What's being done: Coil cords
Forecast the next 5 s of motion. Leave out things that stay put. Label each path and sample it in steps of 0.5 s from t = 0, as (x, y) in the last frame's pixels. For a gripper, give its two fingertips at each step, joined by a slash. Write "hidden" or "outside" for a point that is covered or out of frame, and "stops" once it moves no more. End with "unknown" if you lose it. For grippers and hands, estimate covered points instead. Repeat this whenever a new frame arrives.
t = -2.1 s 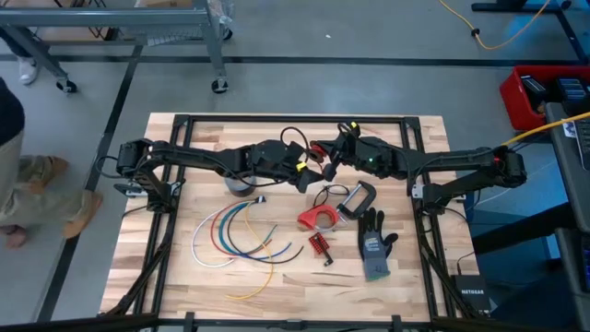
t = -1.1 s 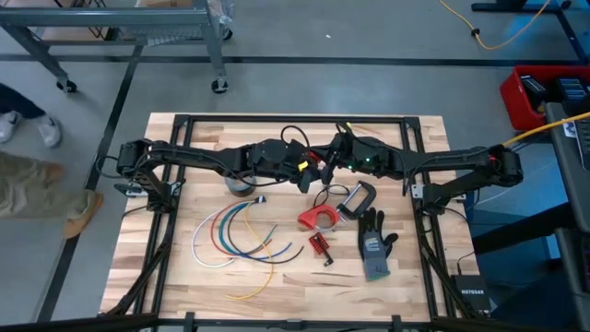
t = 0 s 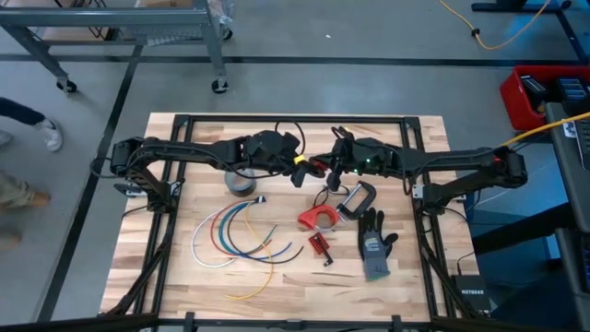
black spool of red wire: (317, 168) (319, 172) (322, 175) (322, 177) (322, 179) (323, 181) (322, 182) (322, 183) (315, 199) (310, 208) (310, 208)
robot's left gripper: (316, 166)/(316, 166) (316, 167)/(316, 167) (312, 169)/(312, 169) (312, 169)/(312, 169) (313, 168)/(314, 173) (314, 166)/(315, 172) (315, 172)/(315, 175) (316, 178)/(316, 178) (309, 196)/(309, 196) (303, 206)/(303, 206) (303, 204)/(303, 204)
robot's right gripper: (316, 159)/(316, 159) (318, 164)/(318, 164) (321, 167)/(321, 167) (323, 167)/(323, 167) (322, 168)/(322, 168) (321, 171)/(321, 171) (319, 170)/(319, 170) (319, 168)/(319, 168) (318, 166)/(319, 164) (319, 164)/(320, 162) (323, 170)/(324, 168)

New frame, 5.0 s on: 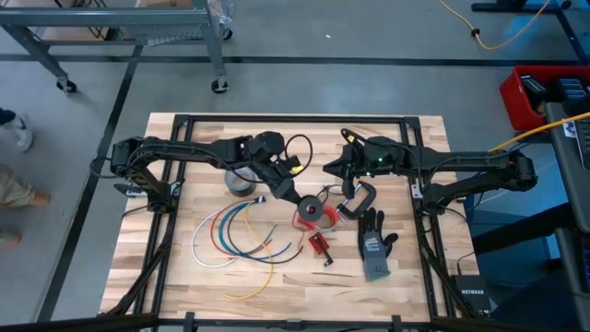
black spool of red wire: (310, 208) (303, 180) (298, 157) (298, 153) (294, 146) (293, 145) (293, 143) (293, 142) (293, 141) (290, 143) (287, 148)
robot's left gripper: (303, 204)/(303, 204) (294, 177)/(294, 177) (293, 154)/(293, 154) (292, 150)/(292, 150) (288, 144)/(288, 144) (287, 142)/(287, 142) (288, 140)/(288, 140) (288, 138)/(288, 138) (289, 137)/(289, 137) (286, 138)/(286, 138) (279, 146)/(279, 146)
robot's right gripper: (323, 170)/(324, 168) (321, 180)/(321, 171) (310, 186)/(312, 177) (307, 188)/(310, 179) (302, 176)/(305, 167) (297, 177)/(299, 168) (295, 179)/(297, 169) (295, 179)/(297, 169) (296, 178)/(297, 171) (299, 180)/(299, 179) (309, 174)/(309, 174)

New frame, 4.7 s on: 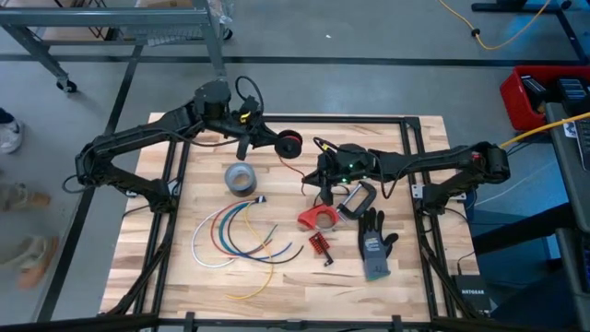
black spool of red wire: (289, 144) (285, 152) (285, 157) (297, 154) (305, 152) (311, 150) (305, 155) (299, 159) (296, 164) (292, 169) (292, 172)
robot's left gripper: (283, 141)/(283, 141) (276, 147)/(276, 147) (277, 154)/(277, 154) (285, 151)/(285, 151) (302, 152)/(302, 152) (305, 148)/(305, 148) (297, 144)/(297, 144) (295, 153)/(295, 153) (288, 165)/(288, 165) (284, 170)/(284, 170) (284, 172)/(284, 172)
robot's right gripper: (302, 181)/(302, 181) (316, 166)/(316, 165) (320, 149)/(320, 149) (316, 149)/(316, 149) (306, 161)/(306, 161) (300, 172)/(300, 172) (306, 169)/(306, 169) (310, 165)/(310, 165) (309, 165)/(309, 165) (308, 169)/(308, 167) (307, 172)/(309, 167)

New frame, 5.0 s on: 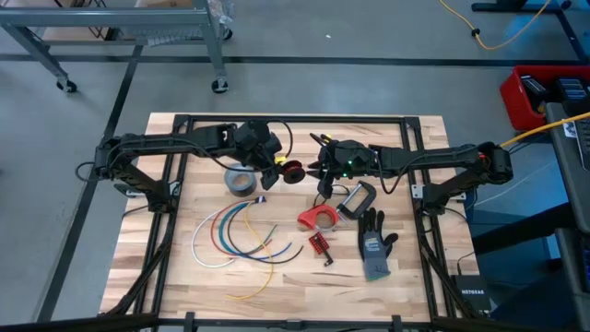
black spool of red wire: (292, 172) (292, 160) (291, 148) (290, 139) (286, 137) (283, 136) (284, 140) (281, 139) stops
robot's left gripper: (284, 172)/(284, 172) (288, 169)/(288, 169) (286, 151)/(286, 151) (282, 140)/(282, 140) (279, 138)/(279, 138) (277, 137)/(277, 137) (278, 141)/(278, 141) (275, 140)/(275, 140) stops
robot's right gripper: (307, 172)/(309, 167) (310, 178)/(313, 172) (311, 187)/(313, 181) (301, 183)/(303, 177) (290, 180)/(292, 174) (289, 173)/(291, 167) (286, 167)/(288, 161) (292, 175)/(293, 172) (292, 174)/(293, 173) (288, 177)/(291, 169) (284, 174)/(287, 165)

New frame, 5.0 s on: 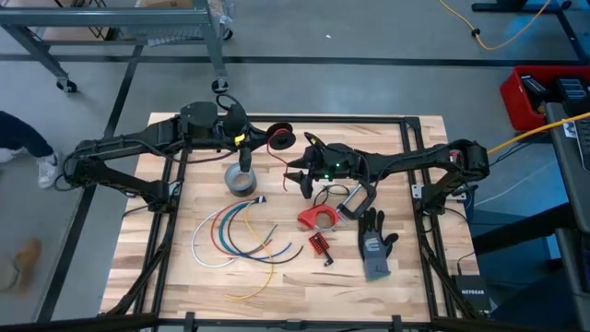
black spool of red wire: (280, 136) (281, 136) (281, 137) (279, 140) (277, 145) (277, 152) (285, 153) (299, 150) stops
robot's left gripper: (275, 137)/(275, 137) (275, 136)/(275, 136) (275, 137)/(275, 137) (274, 139)/(274, 139) (268, 143)/(268, 143) (269, 151)/(269, 151) (275, 154)/(275, 154) (292, 150)/(292, 150) (297, 145)/(297, 145) (297, 149)/(297, 149) (293, 148)/(293, 148)
robot's right gripper: (284, 174)/(287, 165) (283, 173)/(287, 164) (283, 170)/(285, 164) (286, 171)/(287, 170) (293, 168)/(293, 168) (307, 145)/(307, 145) (310, 142)/(310, 142) (305, 156)/(305, 156) (297, 170)/(297, 170) (303, 168)/(303, 168) (302, 170)/(303, 167)

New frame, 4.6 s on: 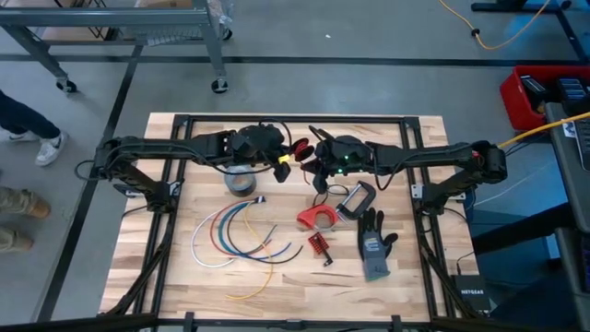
black spool of red wire: (301, 149) (301, 149) (301, 149) (300, 151) (293, 158) (286, 166) (285, 173) (286, 174) (286, 165) (279, 143) (278, 139)
robot's left gripper: (294, 149)/(294, 149) (293, 148)/(293, 148) (294, 151)/(294, 151) (294, 151)/(294, 151) (286, 154)/(286, 154) (277, 166)/(277, 166) (276, 173)/(276, 173) (278, 173)/(278, 173) (278, 166)/(278, 166) (272, 144)/(272, 144) (269, 139)/(269, 139)
robot's right gripper: (303, 168)/(303, 168) (302, 170)/(303, 167) (302, 170)/(303, 166) (303, 169)/(303, 169) (305, 171)/(305, 171) (303, 170)/(303, 170) (300, 167)/(300, 167) (301, 169)/(301, 169) (304, 173)/(304, 171) (294, 175)/(297, 164) (284, 184)/(286, 173)

